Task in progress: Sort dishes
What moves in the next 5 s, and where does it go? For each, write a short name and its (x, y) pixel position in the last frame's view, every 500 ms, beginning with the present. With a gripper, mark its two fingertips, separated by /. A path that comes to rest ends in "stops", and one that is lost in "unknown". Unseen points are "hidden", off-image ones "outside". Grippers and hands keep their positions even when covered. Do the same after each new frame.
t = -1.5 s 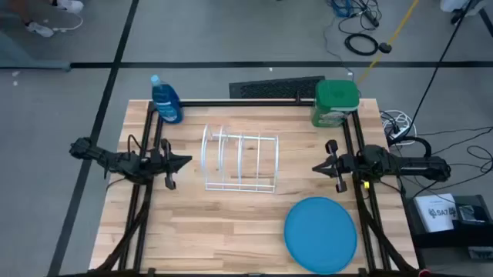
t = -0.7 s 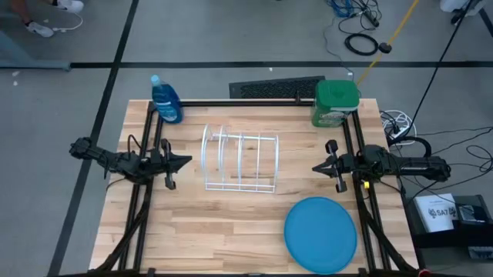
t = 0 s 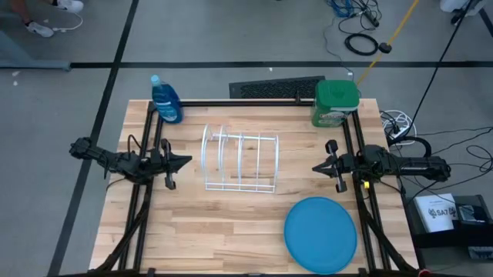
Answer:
blue plate: (320, 235) (320, 235) (320, 235) (320, 235) (320, 235) (320, 235) (320, 225) (318, 220) (311, 216) (302, 206) (294, 197)
robot's right gripper: (312, 170)/(312, 169) (329, 171)/(328, 171) (336, 180)/(335, 180) (325, 190)/(325, 189) (320, 201)/(317, 193) (315, 202)/(312, 191) (311, 192)/(311, 184) (310, 187)/(310, 187) (305, 180)/(305, 180) (298, 166)/(298, 166) (294, 162)/(294, 162)

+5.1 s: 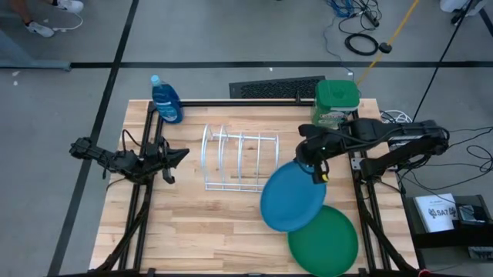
blue plate: (293, 196) (284, 190) (275, 184) (265, 165) (255, 153) (256, 152) (259, 155) (263, 154) (270, 153) (274, 154) (274, 154)
robot's right gripper: (294, 161)/(294, 161) (287, 151)/(287, 151) (277, 140)/(277, 140) (265, 118)/(265, 118) (252, 109)/(252, 109) (252, 111)/(252, 111) (254, 117)/(254, 117) (260, 122)/(258, 120) (261, 125)/(257, 118) (267, 127)/(263, 117) (288, 152)/(285, 142)

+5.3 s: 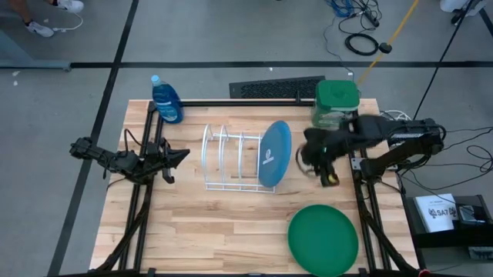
blue plate: (274, 154) (274, 154) (274, 154) (274, 154) (274, 154) (274, 154) (274, 154) (274, 154) (273, 154) (268, 155) (263, 156)
robot's right gripper: (306, 173)/(303, 164) (314, 205)/(311, 196) (311, 211)/(308, 203) (312, 211)/(310, 206) (311, 208)/(310, 205) (311, 205)/(310, 203) (310, 207)/(307, 199) (296, 172)/(294, 163) (285, 157)/(280, 151) (283, 155)/(283, 154) (282, 148)/(281, 147)

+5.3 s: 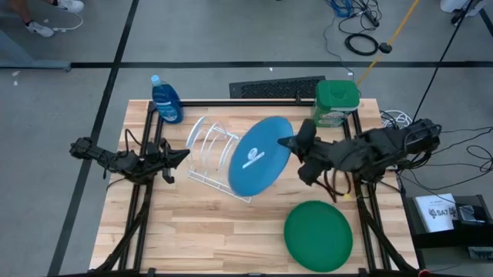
blue plate: (260, 156) (226, 147) (216, 133) (212, 128) (211, 139) (210, 144) (210, 141) stops
robot's left gripper: (188, 151)/(188, 151) (188, 150)/(188, 150) (186, 148)/(186, 148) (178, 146)/(178, 146) (178, 145)/(178, 145) (179, 146)/(179, 146) (180, 147)/(180, 147) stops
robot's right gripper: (278, 142)/(278, 142) (246, 127)/(246, 126) (234, 111)/(233, 111) (228, 112)/(228, 112) (224, 117)/(224, 117) (218, 128)/(218, 127) (220, 132)/(214, 126) (241, 143)/(233, 134) (290, 181)/(285, 172) (302, 201)/(298, 193) (310, 205)/(308, 198)

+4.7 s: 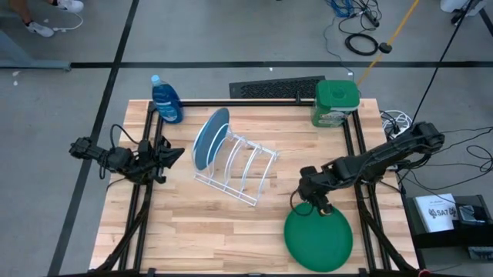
green plate: (318, 236) (317, 235) (320, 232) (321, 228) (323, 223) (325, 220) (323, 216) (320, 214) (320, 214) (320, 212) (320, 209)
robot's right gripper: (308, 203)/(305, 196) (310, 202)/(308, 196) (308, 200)/(307, 198) (308, 193)/(307, 192) (312, 187)/(312, 185) (312, 186)/(311, 185) (312, 185)/(310, 182) (311, 184)/(310, 182) (306, 184)/(304, 179) (304, 184)/(304, 183) (304, 186)/(303, 184)

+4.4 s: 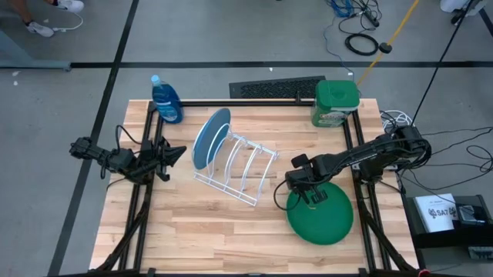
green plate: (320, 212) (320, 210) (320, 207) (320, 204) (317, 204) (314, 204) (304, 197) (287, 184) (289, 178) (292, 183) (291, 185)
robot's right gripper: (304, 182)/(304, 181) (304, 186)/(303, 183) (305, 180)/(305, 179) (303, 173)/(303, 173) (304, 178)/(304, 178) (302, 174)/(302, 174) (293, 165)/(293, 165) (286, 158)/(286, 158) (283, 153)/(283, 153) (287, 155)/(287, 155) (305, 194)/(301, 188)

